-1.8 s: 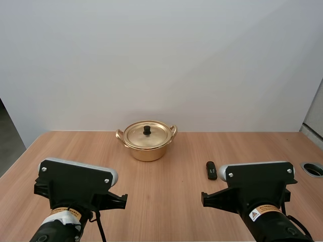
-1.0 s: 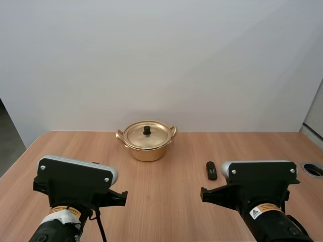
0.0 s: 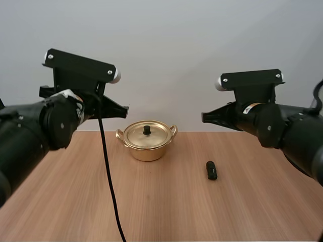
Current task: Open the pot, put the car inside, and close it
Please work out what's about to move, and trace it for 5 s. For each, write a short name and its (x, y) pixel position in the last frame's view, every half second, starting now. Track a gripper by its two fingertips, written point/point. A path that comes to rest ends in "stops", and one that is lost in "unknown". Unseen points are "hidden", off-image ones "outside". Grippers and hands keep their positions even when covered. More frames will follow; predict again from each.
gold lid with black knob: (147, 135) (147, 135) (147, 135) (147, 135) (146, 135) (146, 131) (146, 113) (135, 70) (127, 29) (131, 4) (124, 0)
black toy car: (211, 170) (211, 170) (211, 170) (211, 170) (211, 170) (211, 170) (211, 170) (211, 160) (203, 144) (170, 119) (153, 146)
robot's left gripper: (100, 95)/(100, 95) (132, 92)/(138, 95) (141, 117)/(155, 125) (142, 125)/(155, 132) (147, 128)/(154, 131) (147, 123)/(154, 126) (148, 106)/(154, 109) (142, 66)/(149, 70) (127, 15)/(137, 18) outside outside
robot's right gripper: (229, 112)/(229, 112) (201, 135)/(211, 132) (194, 142)/(211, 138) (194, 143)/(211, 138) (194, 144)/(211, 140) (202, 160)/(218, 158) (202, 169)/(219, 167) (205, 170)/(215, 169) (202, 140)/(211, 139) (157, 117)/(166, 114) (149, 146)/(160, 141)

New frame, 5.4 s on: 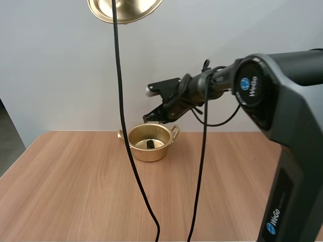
gold lid with black knob: (125, 0) (140, 52) (151, 114) (149, 129) (149, 133) stops
robot's left gripper: outside (139, 40)/(148, 42) (152, 106)/(159, 108) (151, 121)/(158, 124) (149, 123)/(157, 127) (139, 101)/(139, 101) (123, 71)/(123, 71) (106, 81)/(106, 81) (94, 112)/(94, 112) (91, 142)/(91, 142) (94, 147)/(94, 147)
robot's right gripper: (161, 122)/(162, 122) (213, 109)/(213, 109) (214, 107)/(214, 107) (214, 106)/(214, 106) (214, 106)/(214, 106) (214, 106)/(214, 106) (212, 103)/(212, 103) (222, 93)/(222, 93) (229, 133)/(229, 133) (236, 155)/(236, 155) (233, 178)/(233, 178)

